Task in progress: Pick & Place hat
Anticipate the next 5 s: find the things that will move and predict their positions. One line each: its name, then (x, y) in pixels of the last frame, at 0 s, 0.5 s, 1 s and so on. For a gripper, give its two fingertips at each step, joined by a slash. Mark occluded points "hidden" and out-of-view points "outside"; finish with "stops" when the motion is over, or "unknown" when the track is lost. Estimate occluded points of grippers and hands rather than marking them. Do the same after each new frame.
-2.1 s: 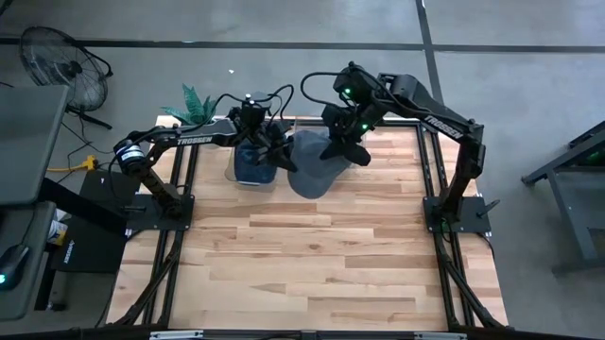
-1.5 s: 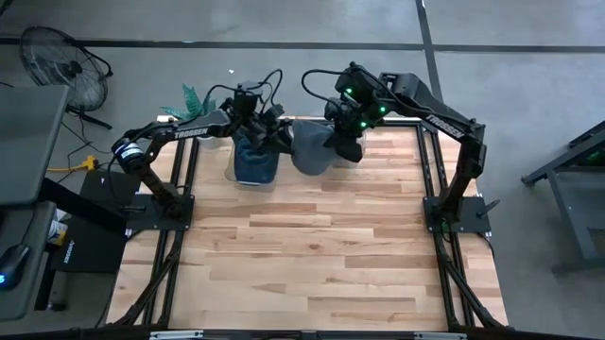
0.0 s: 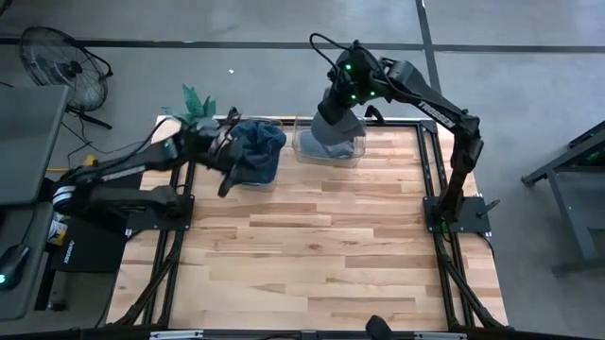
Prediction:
gray baseball cap: (337, 126) (329, 129) (326, 132) (324, 136) stops
robot's left gripper: (263, 170)/(260, 180) (245, 177)/(244, 188) (243, 183)/(242, 194) stops
robot's right gripper: (325, 102)/(325, 102) (319, 102)/(319, 102) (314, 107)/(314, 107) (308, 112)/(308, 112) (326, 115)/(326, 115) (325, 123)/(325, 123) (330, 127)/(330, 127) (327, 134)/(327, 134) (334, 135)/(334, 135) (331, 135)/(337, 131) (334, 126)/(345, 120)

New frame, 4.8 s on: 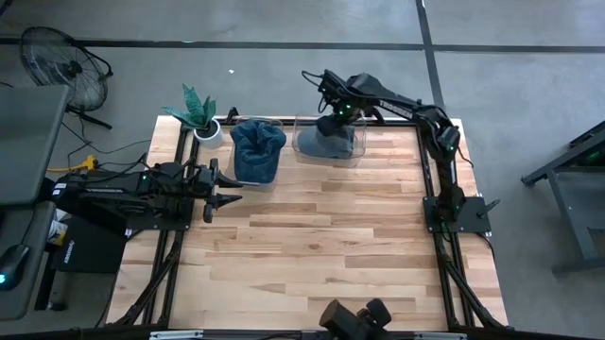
robot's right gripper: (332, 130)/(342, 124) (342, 120)/(351, 115) (341, 125)/(341, 125) (322, 136)/(322, 136) (331, 146)/(331, 146) (326, 142)/(326, 142) (329, 137)/(329, 137) (331, 148)/(331, 148) (354, 168)/(354, 168) (360, 179)/(360, 179) (363, 184)/(363, 184)

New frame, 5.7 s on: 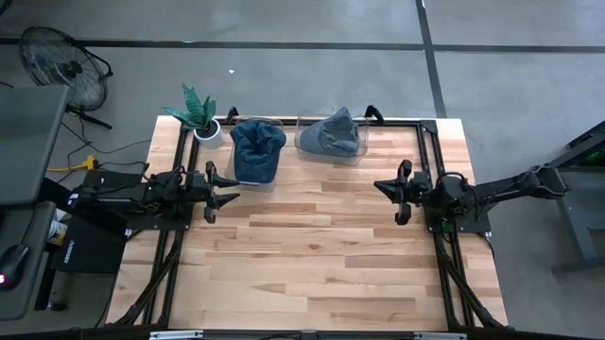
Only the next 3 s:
robot's left gripper: (240, 186)/(241, 196) (241, 186)/(241, 197) (240, 186)/(241, 196) (244, 192)/(244, 202) (245, 197)/(244, 207) stops
robot's right gripper: (374, 183)/(374, 183) (378, 184)/(378, 184) (381, 193)/(381, 193) (381, 203)/(381, 203) stops

